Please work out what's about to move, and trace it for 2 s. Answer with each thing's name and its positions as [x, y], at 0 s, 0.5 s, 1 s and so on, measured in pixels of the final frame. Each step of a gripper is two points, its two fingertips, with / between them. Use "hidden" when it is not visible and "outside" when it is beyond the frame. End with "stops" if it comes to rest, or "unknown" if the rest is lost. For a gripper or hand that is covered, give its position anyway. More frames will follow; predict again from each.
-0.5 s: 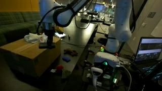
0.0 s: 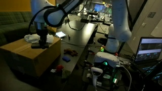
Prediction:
dark rectangular eraser block: [40, 46] [35, 48] [33, 49] stops
gripper: [45, 45]/[44, 48] [40, 47]/[38, 51] [38, 47]/[36, 51] [38, 43]/[35, 49] [45, 34]/[42, 39]

